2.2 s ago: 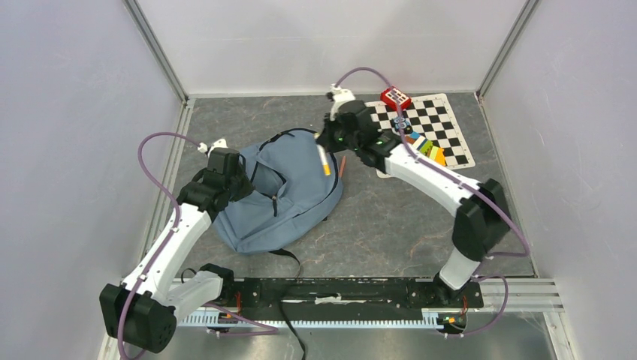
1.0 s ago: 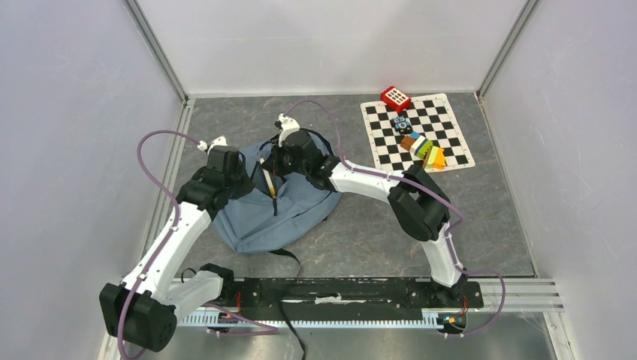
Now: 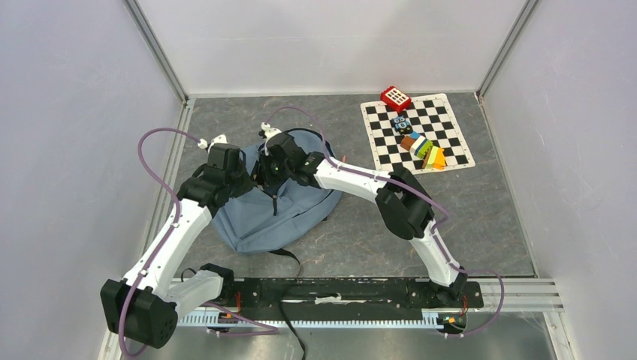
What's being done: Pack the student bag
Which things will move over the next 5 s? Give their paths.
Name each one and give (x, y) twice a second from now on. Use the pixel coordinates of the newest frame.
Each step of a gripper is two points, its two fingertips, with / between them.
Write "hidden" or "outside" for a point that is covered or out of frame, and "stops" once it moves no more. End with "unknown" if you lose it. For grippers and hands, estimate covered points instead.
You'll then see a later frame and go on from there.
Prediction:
orange pen: (341, 172) (341, 172) (341, 172) (341, 172) (343, 171) (343, 171) (348, 174) (354, 171) (358, 158) (312, 157) (271, 164)
robot's right gripper: (257, 182)/(258, 181) (256, 176)/(266, 172) (311, 139)/(323, 134) (352, 157)/(365, 155) (340, 165)/(353, 164) (338, 170)/(348, 168) (343, 170)/(348, 168) (352, 170)/(353, 170) (360, 159)/(360, 159) (325, 148)/(325, 148) (260, 155)/(260, 155)

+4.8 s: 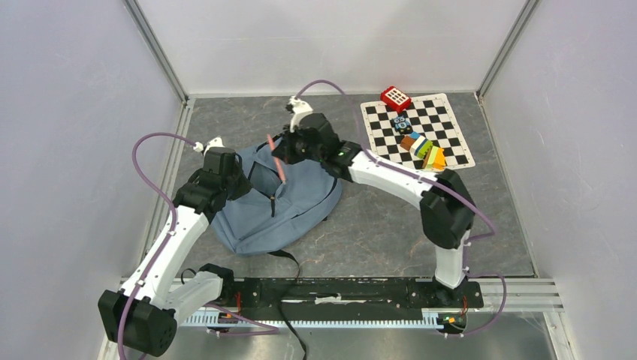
orange pen: (277, 159) (264, 170) (261, 180) (259, 188) (257, 191) (253, 194) stops
white pen with blue cap: hidden hidden hidden hidden hidden (333, 168) (333, 168) (338, 158) (342, 147) (324, 147) (271, 167)
robot's left gripper: (249, 183)/(249, 183) (249, 183)/(249, 183) (251, 181)/(251, 181) (252, 181)/(252, 181) (249, 181)/(249, 181) (235, 189)/(235, 189) (233, 190)/(233, 190) (233, 189)/(233, 189) (235, 188)/(235, 188) (241, 185)/(241, 185) (241, 185)/(241, 185)
robot's right gripper: (276, 151)/(276, 151) (260, 162)/(260, 162) (260, 184)/(260, 184) (254, 185)/(265, 180) (306, 127)/(329, 122) (337, 148)/(355, 146) (327, 158)/(342, 156) (330, 166)/(338, 164) (342, 164)/(342, 164) (333, 125)/(333, 125) (269, 172)/(269, 172)

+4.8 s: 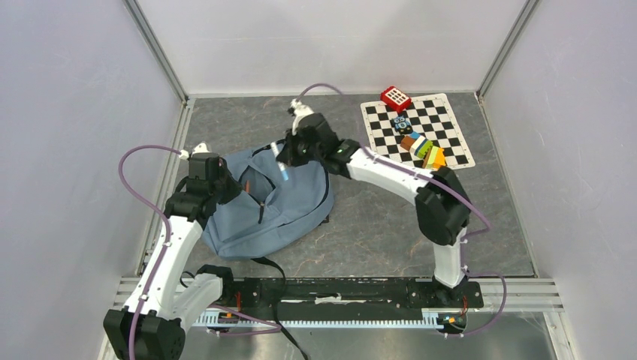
blue backpack: (270, 200) (270, 200) (270, 200) (270, 200) (270, 200) (270, 200) (270, 200) (261, 189) (255, 181) (255, 186) (255, 188)
white pen with blue cap: (280, 161) (253, 181) (250, 184) (256, 192) hidden hidden hidden hidden hidden hidden hidden
robot's left gripper: (241, 185)/(241, 185) (240, 186)/(240, 186) (240, 186)/(240, 186) (242, 185)/(242, 185) (240, 185)/(240, 185) (238, 185)/(238, 185) (238, 182)/(238, 182) (236, 178)/(236, 178) (228, 164)/(228, 164) (235, 169)/(235, 169) (235, 172)/(235, 172)
robot's right gripper: (280, 156)/(280, 156) (253, 177)/(253, 177) (249, 181)/(249, 181) (249, 193)/(249, 193) (241, 196)/(250, 192) (258, 166)/(277, 155) (315, 165)/(336, 156) (312, 173)/(312, 173) (283, 134)/(283, 134) (291, 160)/(307, 150) (324, 201)/(338, 195)

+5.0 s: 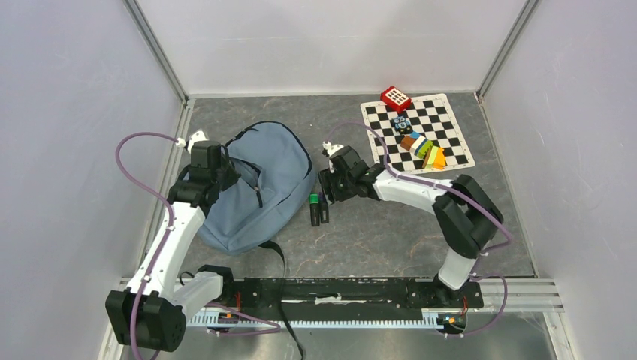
black highlighter with purple cap: (323, 207) (325, 207) (331, 205) (341, 187) (309, 159) (275, 169) (254, 172) (254, 182) (254, 186) stops
robot's right gripper: (324, 200)/(338, 194) (319, 200)/(332, 195) (324, 198)/(331, 194) (335, 182)/(341, 180) (306, 145)/(311, 143) (264, 161)/(269, 159) (239, 157)/(244, 155) (243, 179)/(248, 177) (241, 178)/(254, 170) (280, 151)/(298, 144) (323, 189)/(340, 185)

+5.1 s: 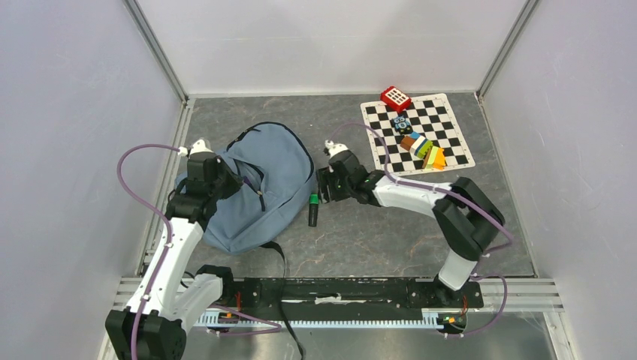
blue backpack: (255, 188) (253, 192) (253, 192) (255, 192) (256, 193) (256, 193) (256, 193) (256, 193) (256, 193) (263, 191) (272, 189)
black highlighter with green cap: (314, 210) (311, 211) (317, 209) (333, 198) (349, 179) (286, 167) (255, 177) (247, 183) hidden hidden hidden
robot's left gripper: (242, 178)/(242, 178) (240, 182)/(240, 182) (240, 182)/(240, 182) (240, 182)/(240, 182) (244, 183)/(244, 183) (246, 186)/(246, 186) stops
robot's right gripper: (319, 196)/(336, 191) (305, 210)/(322, 201) (311, 208)/(325, 200) (330, 195)/(336, 193) (346, 176)/(353, 173) (285, 163)/(291, 159) (248, 173)/(253, 169) (240, 184)/(245, 181) (240, 188)/(253, 178) (287, 146)/(307, 134) (305, 175)/(313, 169)

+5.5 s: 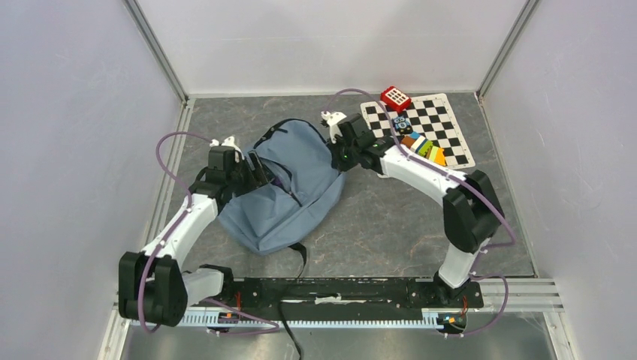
blue backpack: (282, 187) (298, 186) (307, 186) stops
robot's left gripper: (254, 184)/(272, 176) (282, 179)/(304, 177) (326, 195)/(342, 198) (329, 195)/(340, 195) (325, 199)/(335, 199) (329, 201)/(329, 201) (325, 194)/(325, 194) (324, 189)/(324, 189) (322, 186)/(322, 186) (319, 181)/(319, 181) (313, 169)/(320, 169)
robot's right gripper: (335, 163)/(335, 163) (361, 167)/(378, 158) (363, 166)/(383, 157) (363, 169)/(382, 161) (363, 174)/(382, 166) (362, 173)/(380, 166) (353, 174)/(369, 165) (332, 190)/(342, 180) (331, 186)/(331, 186) (337, 188)/(337, 188) (345, 196)/(345, 196)

